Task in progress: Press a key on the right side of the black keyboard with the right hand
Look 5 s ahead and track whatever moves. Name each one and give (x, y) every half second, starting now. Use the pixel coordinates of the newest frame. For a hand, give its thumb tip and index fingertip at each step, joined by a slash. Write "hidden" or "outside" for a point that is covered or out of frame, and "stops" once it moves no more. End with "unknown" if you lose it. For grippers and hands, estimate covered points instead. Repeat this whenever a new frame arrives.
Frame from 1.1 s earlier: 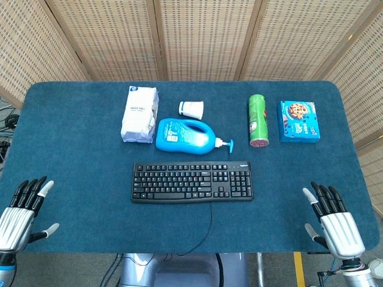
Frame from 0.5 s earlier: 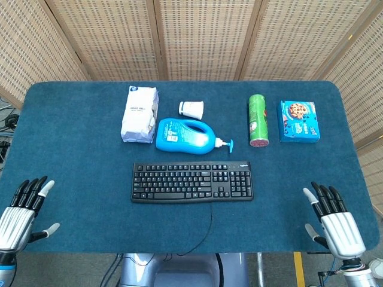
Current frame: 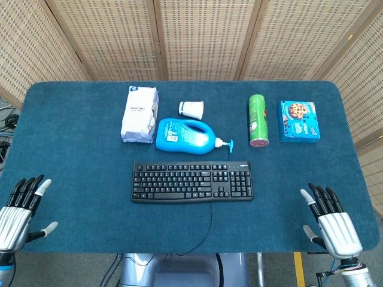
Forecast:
right robot hand: (305, 227)/(302, 191) (296, 217)/(291, 185) (267, 216)/(253, 191) (246, 217)/(231, 194) (234, 211)/(220, 190) (233, 207)/(219, 186) (234, 208)/(220, 187) (234, 208)/(220, 188) (234, 207)/(220, 186) (238, 204)/(224, 180) (255, 205)/(244, 175)

